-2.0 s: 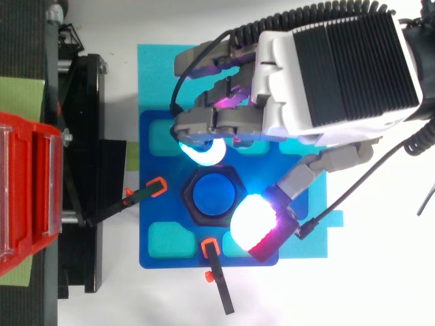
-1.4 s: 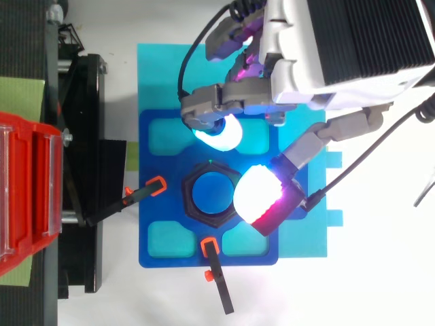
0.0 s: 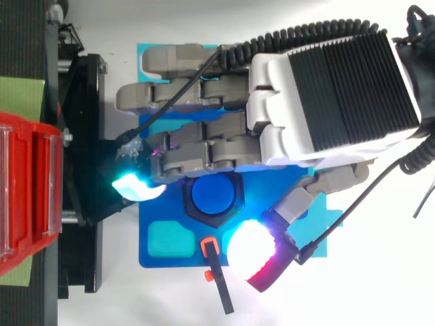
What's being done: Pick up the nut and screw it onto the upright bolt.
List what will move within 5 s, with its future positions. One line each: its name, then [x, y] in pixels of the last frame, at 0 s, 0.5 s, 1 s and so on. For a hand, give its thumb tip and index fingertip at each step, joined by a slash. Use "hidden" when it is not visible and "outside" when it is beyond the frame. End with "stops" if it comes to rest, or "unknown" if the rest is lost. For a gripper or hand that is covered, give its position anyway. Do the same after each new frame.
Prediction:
five-fingered robot hand: [242, 257]/[139, 192] [241, 261]/[139, 196] [241, 259]/[143, 195] [241, 257]/[146, 193] [243, 254]/[155, 191] [244, 254]/[165, 189] [243, 252]/[173, 184] [243, 243]/[185, 173] [243, 232]/[196, 164] [241, 224]/[204, 158] [239, 221]/[206, 155]

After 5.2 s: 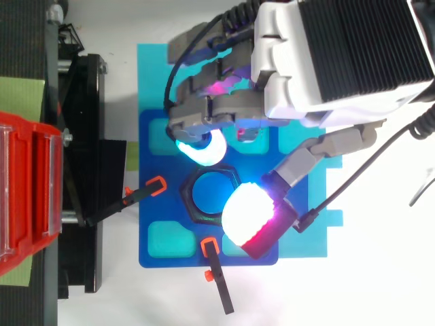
five-fingered robot hand: [237, 221]/[206, 155] [237, 239]/[176, 170] [236, 258]/[147, 186] [236, 268]/[145, 195] [238, 268]/[152, 198] [241, 266]/[160, 198] [242, 261]/[170, 194] [241, 244]/[178, 176] [243, 224]/[198, 158] [243, 217]/[208, 153] [241, 223]/[188, 154]

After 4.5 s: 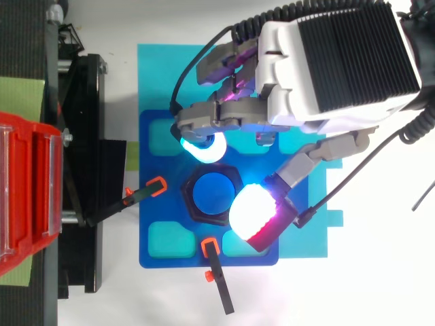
five-fingered robot hand: [243, 217]/[208, 153] [241, 223]/[188, 154] [239, 228]/[167, 155] [240, 237]/[163, 165] [242, 245]/[169, 178] [243, 246]/[173, 179] [244, 242]/[180, 176] [245, 223]/[198, 158] [247, 197]/[214, 140] [245, 200]/[182, 135] [242, 221]/[159, 150]

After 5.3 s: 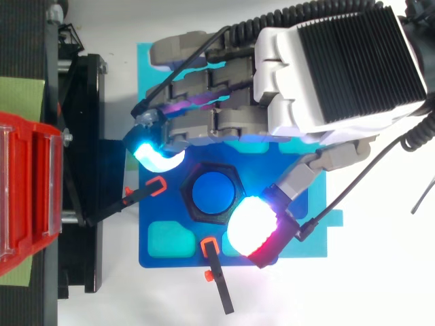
five-fingered robot hand: [242, 232]/[161, 163] [244, 226]/[164, 159] [247, 226]/[181, 163] [247, 222]/[197, 158] [247, 214]/[214, 155] [242, 213]/[198, 153] [241, 209]/[146, 133] [240, 238]/[145, 165] [243, 251]/[153, 181] [245, 256]/[160, 187] [245, 254]/[161, 183]

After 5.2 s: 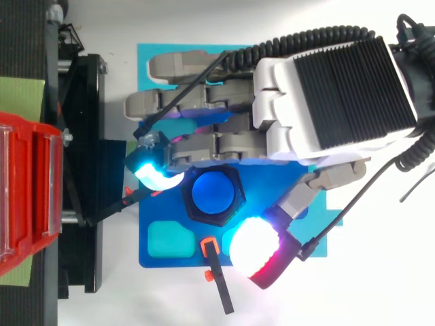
five-fingered robot hand: [245, 253]/[161, 182] [245, 245]/[166, 177] [248, 244]/[179, 176] [248, 233]/[190, 167] [248, 219]/[201, 156] [249, 215]/[185, 147] [250, 214]/[162, 137] [251, 225]/[158, 147] [252, 240]/[158, 162] [253, 255]/[158, 178] [254, 253]/[169, 176]

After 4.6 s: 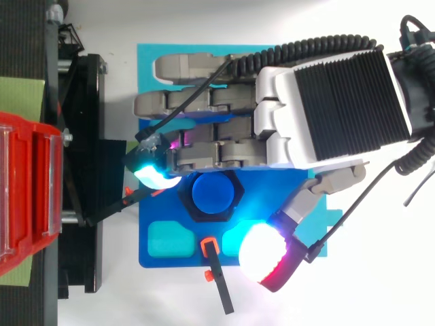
five-fingered robot hand: [254, 258]/[158, 181] [254, 251]/[171, 174] [252, 241]/[184, 165] [248, 233]/[184, 158] [244, 227]/[176, 153] [241, 226]/[169, 153] [241, 233]/[163, 160] [241, 240]/[158, 166] [244, 241]/[164, 169] [248, 239]/[171, 171] [251, 237]/[175, 170]

